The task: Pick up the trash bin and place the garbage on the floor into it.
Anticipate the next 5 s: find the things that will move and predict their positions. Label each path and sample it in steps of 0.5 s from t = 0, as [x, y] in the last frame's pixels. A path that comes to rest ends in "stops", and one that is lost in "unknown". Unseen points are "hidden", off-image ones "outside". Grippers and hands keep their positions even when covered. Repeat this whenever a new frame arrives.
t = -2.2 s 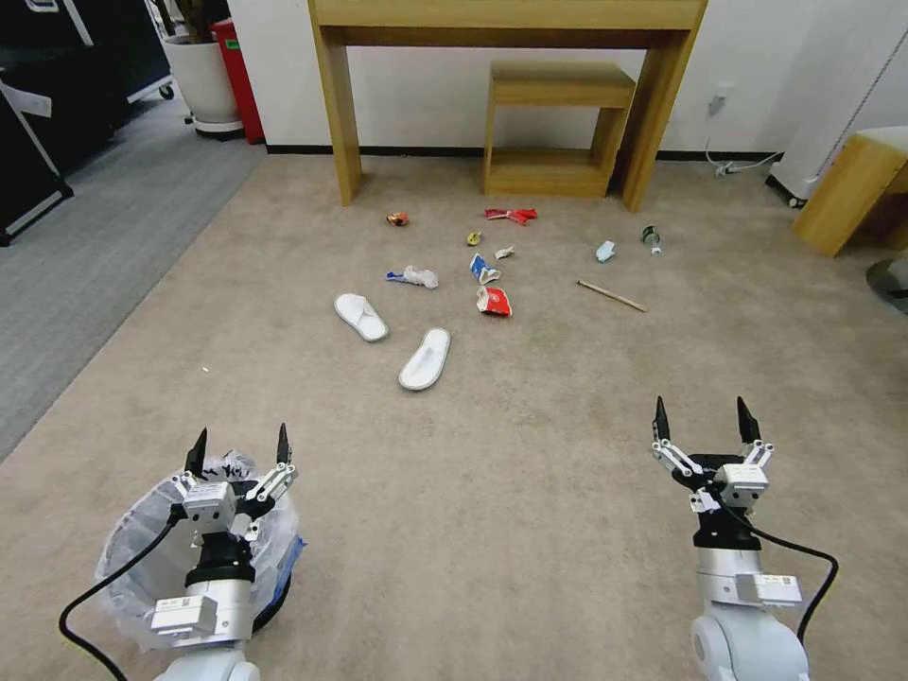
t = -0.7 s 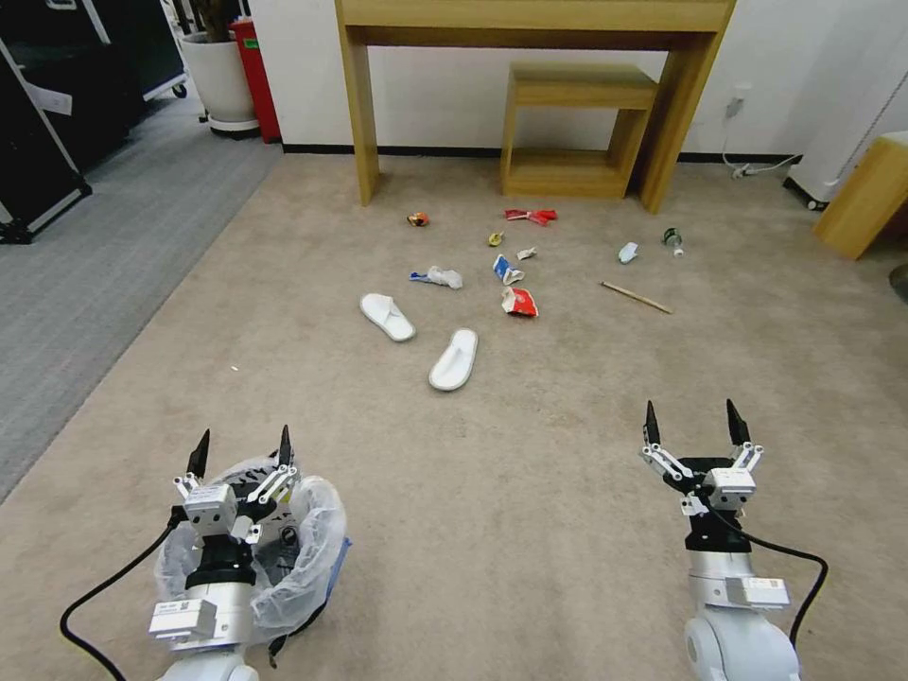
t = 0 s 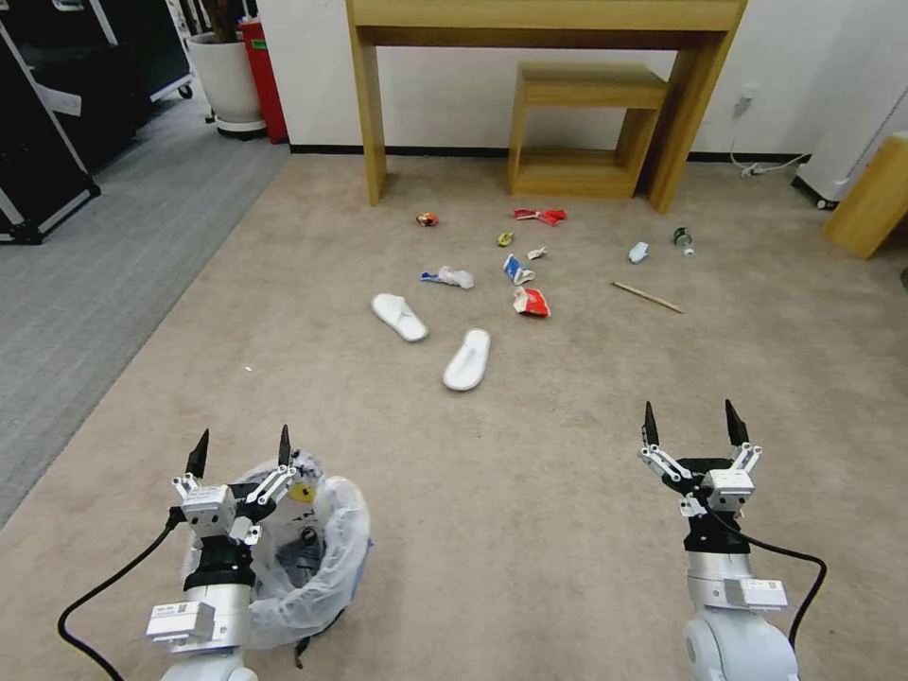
trash bin with plastic liner: [277, 552] [284, 552] [304, 550] [349, 550] [343, 550] stops
white slipper: [467, 360] [471, 360] [482, 360] [505, 360] stops
robot's left gripper: [246, 446] [247, 448] [245, 447] [239, 448] [204, 468] [218, 499] [238, 487] [256, 512] [280, 516] [274, 539] [279, 544]
robot's right gripper: [690, 418] [689, 420] [686, 419] [682, 418] [690, 419] [688, 425] [697, 430] [701, 437] stops

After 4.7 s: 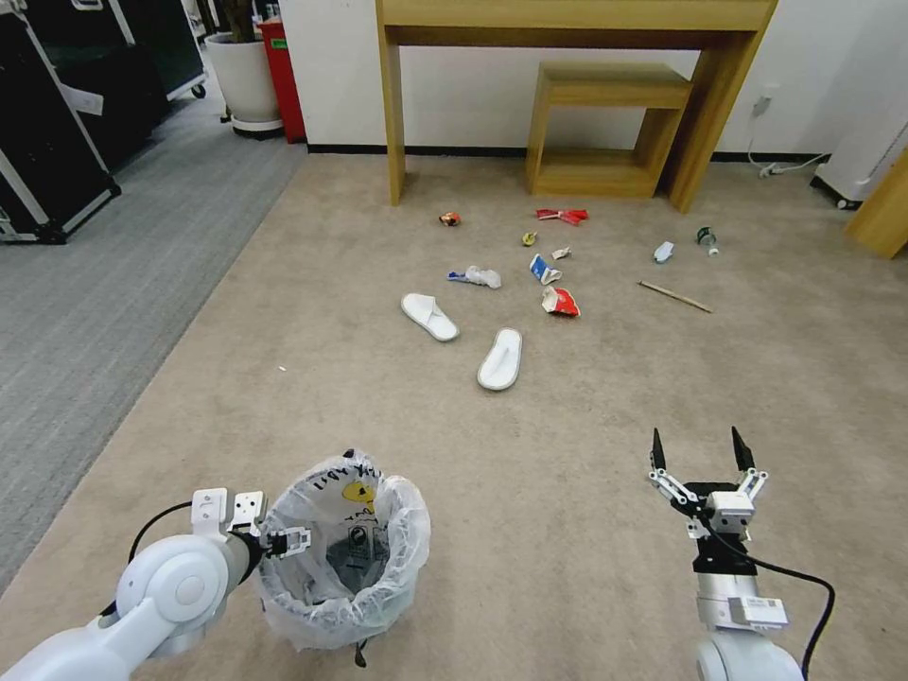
trash bin with plastic liner: [342, 550] [335, 556] [339, 562] [329, 562] [334, 541] [319, 521] [327, 524] [327, 526] [317, 531] [312, 539] [312, 544]
white slipper: [501, 360] [502, 360] [503, 361] [501, 361] [501, 360] [501, 360] [501, 360] [501, 360] [501, 360] [503, 372] [506, 392]
robot's left gripper: [276, 539] [276, 549] [275, 565] [253, 563] [254, 531] [237, 523] [245, 524] [247, 533] [236, 542] [226, 546] [228, 552]
robot's right gripper: [697, 444] [701, 441] [708, 433] [705, 435] [697, 435] [699, 436] [694, 446] [695, 448] [681, 443] [669, 442] [670, 440]

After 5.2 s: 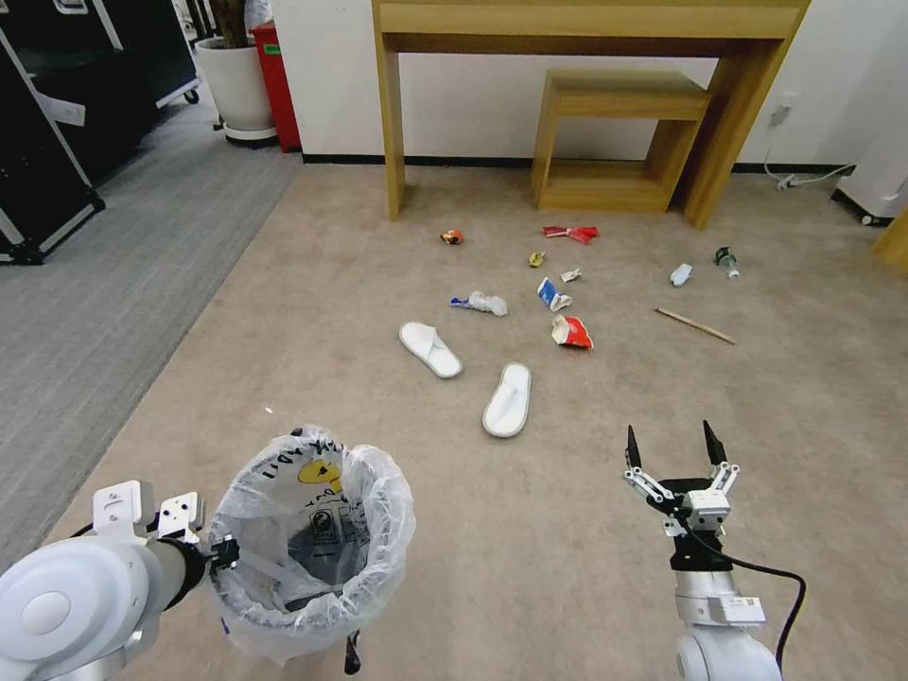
trash bin with plastic liner: [312, 545] [310, 548] [307, 553] [306, 557] [306, 562] [302, 573] [299, 573] [301, 571] stops
white slipper: [508, 400] [512, 430] [518, 474] [525, 531] [533, 587] [538, 585] [580, 585] stops
robot's left gripper: [228, 552] [225, 557] [222, 562] [222, 568] [221, 576] [214, 590] [212, 592] [212, 588] [219, 589] [222, 585] [223, 576]

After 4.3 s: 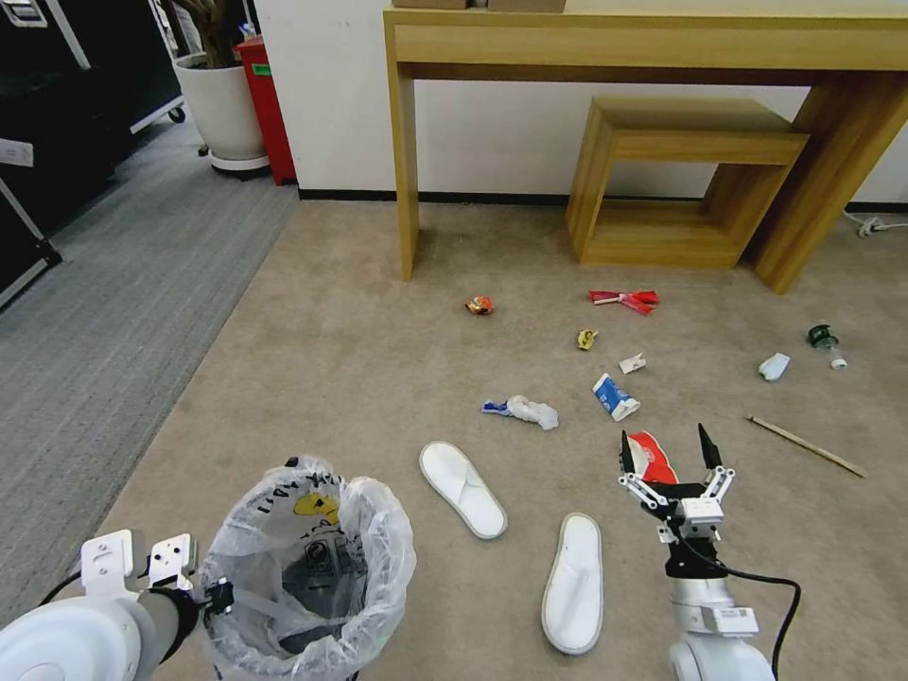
trash bin with plastic liner: [308, 576] [307, 574] [307, 572] [309, 574] [312, 579] [306, 579] [294, 576] [286, 581] [286, 595] [290, 604] [291, 608]
robot's left gripper: [221, 592] [223, 575] [222, 583] [222, 589] [228, 600] [220, 588] [208, 589] [194, 608] [200, 626] [198, 630] [211, 630]
robot's right gripper: [665, 444] [672, 437] [663, 442] [663, 444] [676, 441] [638, 439] [590, 399] [591, 416] [640, 563] [622, 556] [653, 493]

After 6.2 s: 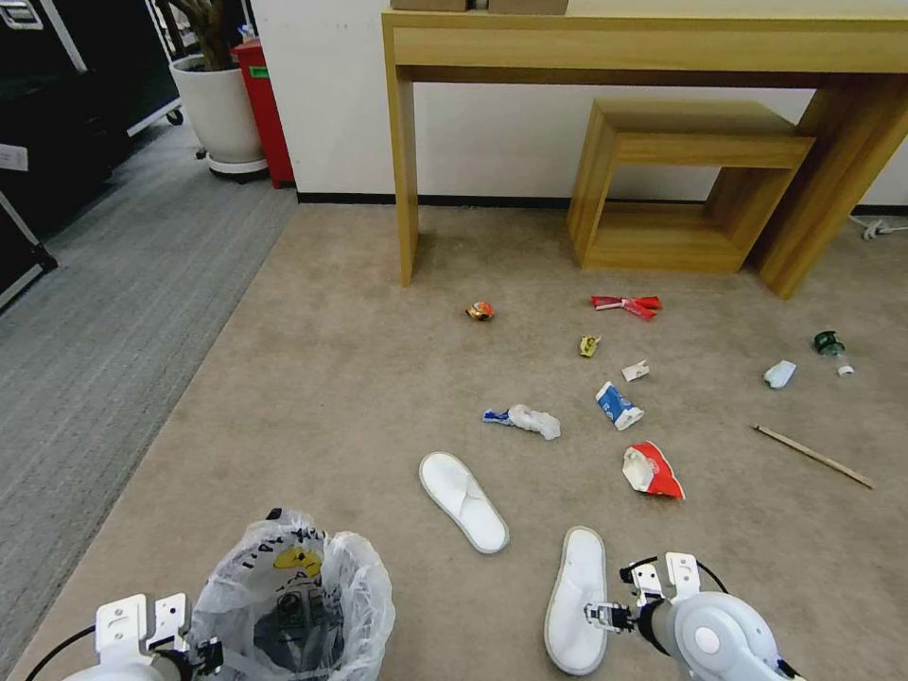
white slipper: [576, 600] [576, 600] [576, 600] [576, 600] [576, 600] [576, 600] [576, 600] [576, 600] [576, 600] [577, 600] [587, 580]
robot's right gripper: [619, 613] [611, 613] [606, 614] [603, 620] [588, 613] [581, 601] [583, 595] [586, 602] [587, 605] [585, 601] [593, 587]

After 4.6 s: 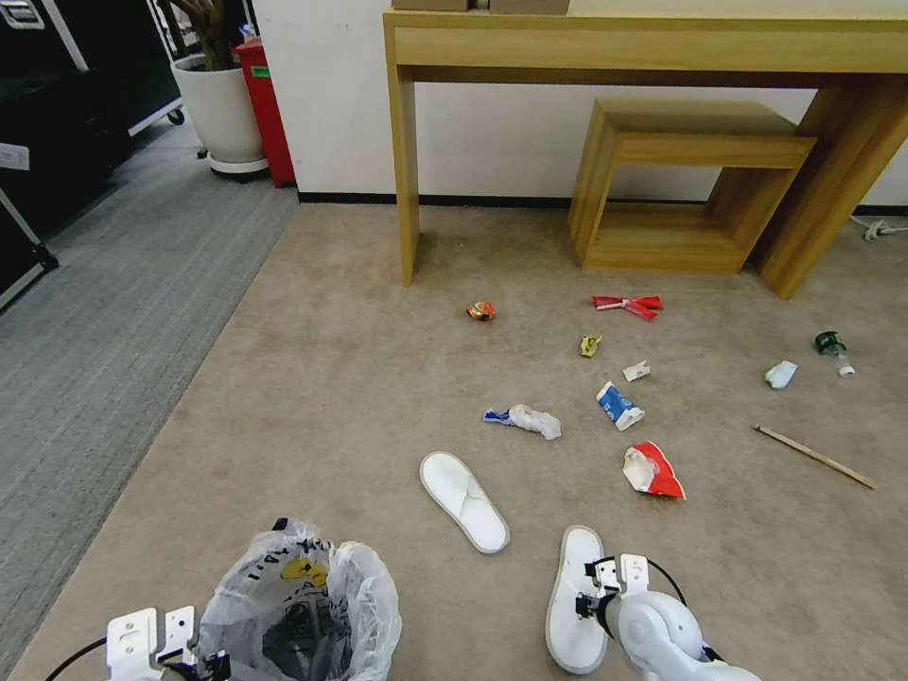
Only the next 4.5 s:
trash bin with plastic liner: [299, 626] [301, 626] [301, 623] [294, 608] [290, 589] [293, 585] [296, 589] [294, 592] [302, 580] [309, 548]
white slipper: [577, 600] [590, 571] [574, 461] [541, 400] [522, 402] [506, 409] [486, 420] [470, 414] [431, 447] [389, 482]
robot's left gripper: [210, 663] [211, 663] [211, 661] [204, 647] [198, 607] [201, 624] [212, 627] [207, 642] [222, 614] [233, 568]
robot's right gripper: [585, 599] [596, 581] [590, 458] [552, 423] [537, 429] [523, 431] [504, 446] [497, 432] [450, 479] [415, 509]

